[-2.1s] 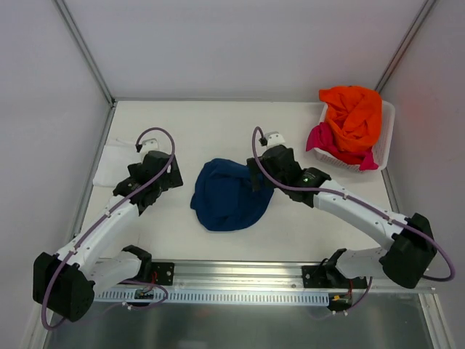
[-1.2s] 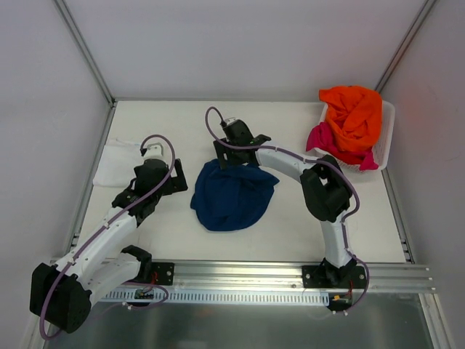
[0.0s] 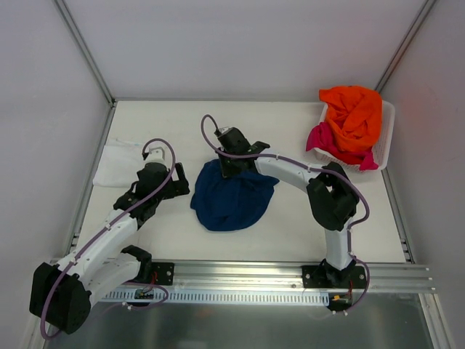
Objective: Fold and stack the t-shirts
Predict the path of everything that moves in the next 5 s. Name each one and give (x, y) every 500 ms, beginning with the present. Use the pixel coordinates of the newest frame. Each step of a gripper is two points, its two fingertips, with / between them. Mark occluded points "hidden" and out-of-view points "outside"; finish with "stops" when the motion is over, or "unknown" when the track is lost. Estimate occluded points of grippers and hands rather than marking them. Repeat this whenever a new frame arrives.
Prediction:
dark blue t-shirt: (232, 194) (249, 190) (270, 213) (270, 214) (270, 214) (270, 214) (277, 214) (285, 214) (305, 217) (307, 222) (307, 222)
robot's left gripper: (162, 186)/(187, 182) (164, 188)/(189, 183) (169, 189)/(193, 185) (185, 184)/(207, 181) (193, 181)/(215, 179) (193, 186)/(215, 184) (192, 186)/(214, 183) (191, 186)/(213, 184) (192, 189)/(214, 186) (197, 190)/(219, 189) (197, 191)/(220, 190)
robot's right gripper: (223, 174)/(223, 174) (274, 165)/(274, 165) (314, 231)/(318, 231) (279, 200)/(307, 198) (254, 194)/(273, 191) (231, 187)/(248, 184) (246, 187)/(246, 187) (281, 179)/(281, 179) (346, 197)/(346, 197) (317, 203)/(346, 207) (304, 197)/(329, 201)

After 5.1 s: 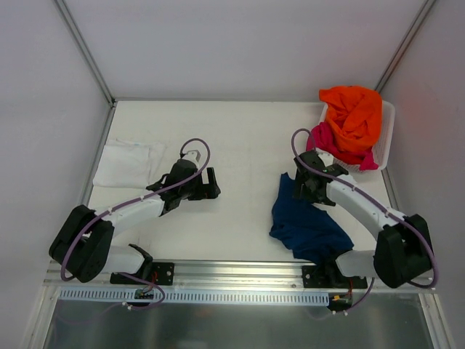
dark blue t-shirt: (307, 222) (300, 213) (289, 187) (285, 169) (274, 177) (265, 186) (262, 196) stops
robot's left gripper: (197, 191)/(219, 190) (197, 193)/(220, 192) (194, 191)/(217, 190) (197, 181)/(220, 180) (198, 179)/(221, 178) (194, 177)/(218, 176) (203, 170)/(227, 169) (202, 175)/(225, 174) (193, 179)/(217, 177) (189, 182)/(213, 180) (188, 183)/(212, 181)
robot's right gripper: (301, 198)/(325, 202) (284, 189)/(284, 189) (248, 160)/(248, 160) (305, 146)/(305, 146) (286, 159)/(286, 159) (259, 175)/(273, 171) (255, 173)/(272, 169) (238, 172)/(252, 168) (233, 186)/(245, 181) (246, 200)/(248, 199) (246, 196)/(246, 196)

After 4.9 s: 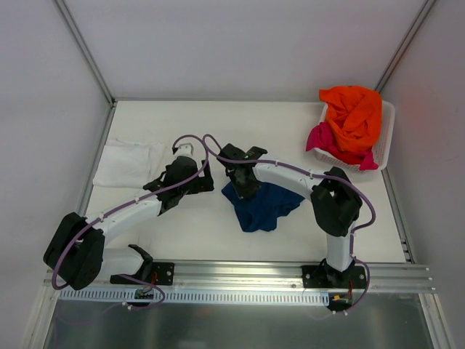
dark blue t-shirt: (262, 198) (262, 198) (262, 198) (262, 198) (262, 198) (264, 195) (279, 191) (283, 196) stops
robot's left gripper: (188, 183)/(212, 180) (188, 184)/(212, 182) (187, 186)/(211, 184) (186, 187)/(210, 184) (186, 187)/(210, 184) (186, 187)/(210, 185) (196, 181)/(220, 179) (230, 175)/(250, 173) (227, 204)/(247, 201) (243, 206)/(255, 204) (240, 210)/(240, 210)
robot's right gripper: (247, 198)/(247, 198) (237, 201)/(247, 196) (237, 205)/(242, 202) (239, 203)/(239, 203) (242, 197)/(242, 197) (260, 181)/(260, 181) (331, 163)/(331, 163) (343, 165)/(343, 165) (347, 167)/(347, 167) stops

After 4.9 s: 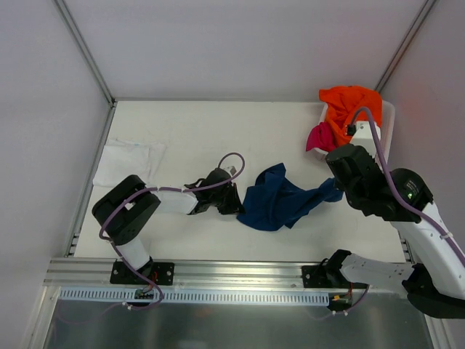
dark blue t-shirt: (286, 198) (281, 186) (249, 147) (176, 188) (137, 206) (197, 201) (255, 203) (242, 213) stops
robot's left gripper: (244, 212)/(245, 212) (225, 141)/(225, 141) (149, 94)/(149, 94) (107, 123)/(107, 123) (143, 141)/(144, 141) (253, 107)/(253, 107) (241, 134)/(242, 135) (200, 208)/(200, 208) (199, 203)/(199, 203) (197, 204)/(198, 204) (195, 206)/(195, 206)
robot's right gripper: (347, 170)/(347, 170) (333, 149)/(333, 149) (383, 82)/(383, 82) (463, 96)/(463, 96) (358, 131)/(358, 131) (314, 156)/(314, 156) (306, 169)/(306, 169) (282, 203)/(291, 203) (274, 209)/(286, 209) (274, 212)/(287, 212) (279, 201)/(279, 201)

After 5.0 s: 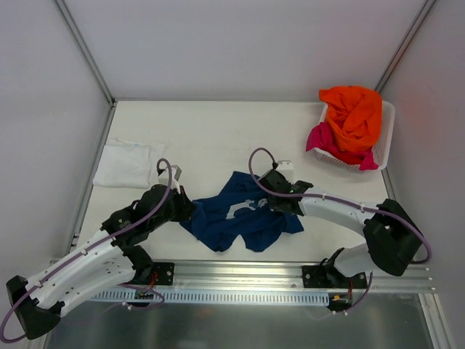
dark blue t-shirt: (241, 213) (253, 202) (275, 183) (270, 196) (256, 218) (252, 217) (251, 209) (251, 201) (250, 201) stops
robot's left gripper: (195, 206)/(195, 206) (194, 205)/(194, 205) (156, 153)/(157, 153) (145, 178)/(146, 179) (159, 173)/(159, 174) (179, 164)/(179, 164) (171, 141)/(194, 135) (199, 142)/(201, 142) (208, 193)/(208, 192) (210, 192)/(210, 192) (201, 192)/(201, 192)
robot's right gripper: (279, 203)/(279, 203) (311, 158)/(311, 158) (365, 132)/(365, 132) (413, 137)/(415, 136) (362, 146)/(364, 145) (288, 148)/(289, 148) (266, 111)/(288, 107) (278, 129)/(299, 126) (292, 164)/(292, 164) (290, 174)/(290, 174) (299, 177)/(299, 177)

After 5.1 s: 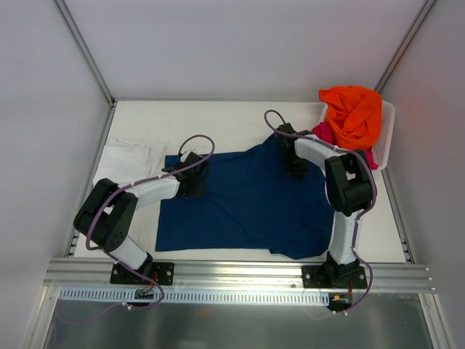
dark blue t-shirt: (247, 198) (245, 199) (245, 199) (245, 199) (245, 199) (245, 199) (245, 198) (247, 193) (248, 186) stops
robot's left gripper: (199, 193)/(199, 193) (191, 195)/(191, 195) (177, 161)/(200, 156) (176, 170)/(201, 166) (171, 169)/(195, 164) (171, 168)/(194, 163) (170, 168)/(193, 162) (171, 170)/(194, 164) (171, 170)/(194, 164) (171, 172)/(194, 167) (170, 175)/(193, 169)
robot's right gripper: (301, 178)/(301, 178) (302, 179)/(302, 179) (293, 147)/(307, 148) (279, 133)/(291, 135) (273, 127)/(285, 129) (272, 135)/(281, 136) (275, 132)/(275, 132) (272, 120)/(272, 120) (259, 105)/(279, 105) (275, 119)/(296, 120) (286, 127)/(303, 130)

